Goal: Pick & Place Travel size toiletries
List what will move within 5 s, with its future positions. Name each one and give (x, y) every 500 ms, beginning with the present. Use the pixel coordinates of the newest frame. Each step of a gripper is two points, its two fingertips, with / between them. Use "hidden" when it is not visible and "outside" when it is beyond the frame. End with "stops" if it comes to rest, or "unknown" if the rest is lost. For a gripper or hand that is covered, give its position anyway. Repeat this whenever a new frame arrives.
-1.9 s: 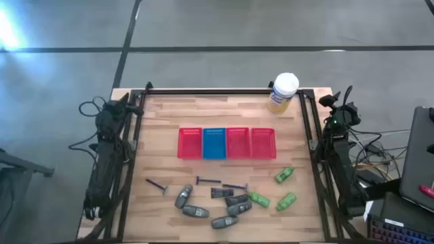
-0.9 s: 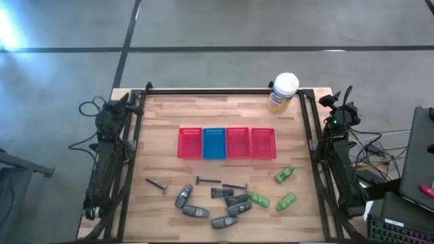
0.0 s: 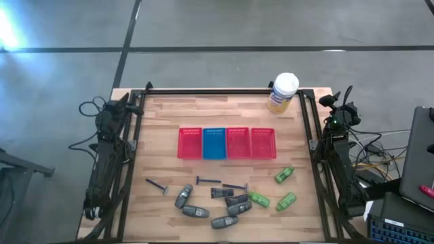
robot's right gripper: (339, 92)/(352, 102) (340, 92)/(352, 102) (332, 87)/(334, 97) (299, 98)/(296, 99) (284, 110)/(285, 110) (273, 153)/(279, 147) (262, 155)/(269, 148) (284, 168)/(299, 165) (286, 172)/(302, 173) (283, 189)/(300, 191) (282, 199)/(299, 200)

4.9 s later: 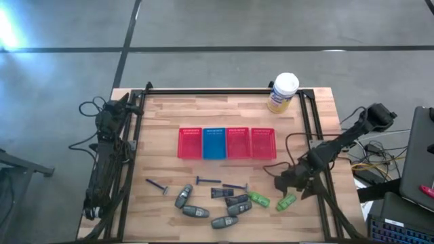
small green bottle: (286, 201) (286, 201) (286, 201) hidden hidden hidden (278, 158) (274, 148) (265, 142) (260, 143) (259, 144)
robot's right gripper: (284, 197)/(301, 200) (278, 210)/(290, 201) (289, 213)/(280, 198) (290, 201)/(278, 188) (288, 207)/(278, 197) (286, 207)/(280, 200) (285, 184)/(285, 179) (265, 141)/(270, 141) (260, 143)/(267, 143) (266, 152)/(275, 145) (285, 171)/(280, 156)

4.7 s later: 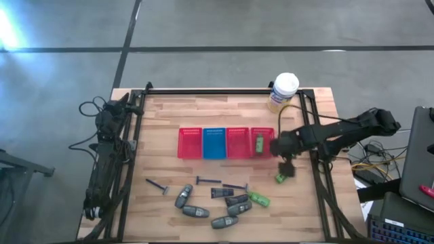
small green bottle: (284, 175) hidden hidden hidden (280, 152) (270, 147) (267, 146) stops
robot's left gripper: (129, 95)/(135, 95) (129, 95)/(135, 95) (129, 95)/(135, 95) (129, 95)/(135, 95) (129, 95)/(135, 95) (129, 95)/(135, 95) (129, 95)/(135, 95) (129, 95)/(135, 95) (120, 90)/(126, 89) (131, 92)/(130, 89) (147, 87)/(151, 87)
robot's right gripper: (280, 167)/(280, 154) (288, 177)/(283, 162) (286, 183)/(281, 171) (286, 182)/(283, 174) (275, 165)/(278, 161) (265, 143)/(272, 143) (259, 160)/(265, 153) (262, 200)/(264, 189) (253, 208)/(256, 197) (258, 206)/(262, 195) (260, 207)/(263, 195)

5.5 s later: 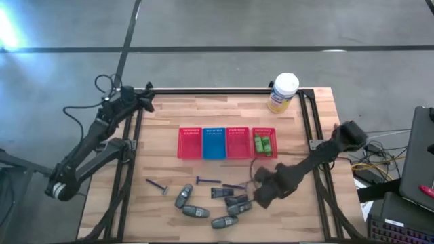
blue disposable razor: (158, 186) (158, 186) (158, 186) (158, 186) (158, 186) (158, 186) hidden hidden (170, 167) (180, 149) (188, 140)
robot's left gripper: (150, 91)/(155, 92) (150, 91)/(155, 92) (151, 90)/(156, 91) (155, 117)/(159, 119) (158, 159)/(156, 166) (162, 178)/(159, 187) (163, 181)/(159, 192) (163, 185)/(163, 187) (170, 178)/(171, 179) (186, 136)/(187, 136) (189, 134)/(191, 134)
robot's right gripper: (266, 187)/(269, 184) (265, 147)/(271, 147) (258, 141)/(268, 141) (254, 143)/(266, 138) (255, 143)/(265, 137) (255, 141)/(264, 136) (256, 142)/(263, 136) (256, 141)/(262, 136) (255, 141)/(262, 136) (252, 145)/(260, 138) (251, 146)/(261, 137)

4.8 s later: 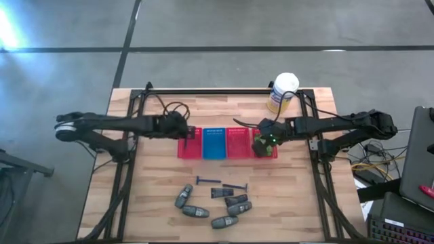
blue disposable razor: (186, 138) (191, 144) stops
blue disposable razor: (207, 180) (207, 180) (207, 180) (207, 180) (202, 166) (195, 148) (190, 135) (189, 138) (189, 141) stops
robot's left gripper: (186, 130)/(188, 130) (189, 135)/(193, 135) (202, 157)/(203, 164) (211, 175)/(210, 186) (205, 176)/(205, 184) (203, 170)/(204, 172) (191, 138)/(193, 139) (198, 143)/(203, 145) (204, 168)/(205, 175) (187, 170)/(188, 176) (179, 170)/(179, 177)
robot's right gripper: (252, 147)/(261, 139) (251, 146)/(261, 137) (252, 144)/(260, 137) (253, 146)/(260, 139) (254, 146)/(260, 139) (254, 145)/(260, 138) (253, 144)/(261, 136) (254, 146)/(263, 136) (256, 168)/(261, 157) (242, 186)/(246, 176) (240, 190)/(243, 180)

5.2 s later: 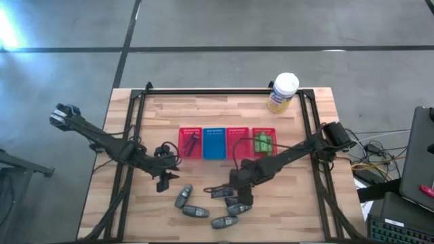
blue disposable razor: (236, 187) (236, 187) (236, 188) (228, 177) (224, 172) (223, 171) (223, 173) (223, 173) (212, 164) (199, 152) (190, 145)
robot's left gripper: (179, 170)/(179, 176) (179, 167)/(180, 174) (180, 167)/(181, 174) (192, 163)/(191, 171) (206, 163)/(205, 169) (212, 165)/(210, 173) (220, 165)/(218, 171) (219, 168)/(218, 171) (216, 168)/(216, 170) (202, 155)/(202, 156) (186, 150)/(188, 150)
robot's right gripper: (239, 192)/(241, 182) (238, 194)/(239, 185) (241, 188)/(241, 187) (233, 176)/(234, 175) (226, 174)/(227, 173) (226, 174)/(226, 173) (227, 176)/(227, 175) (227, 176)/(227, 175) (227, 177)/(227, 175) (233, 157)/(237, 147) (240, 140)/(248, 130)

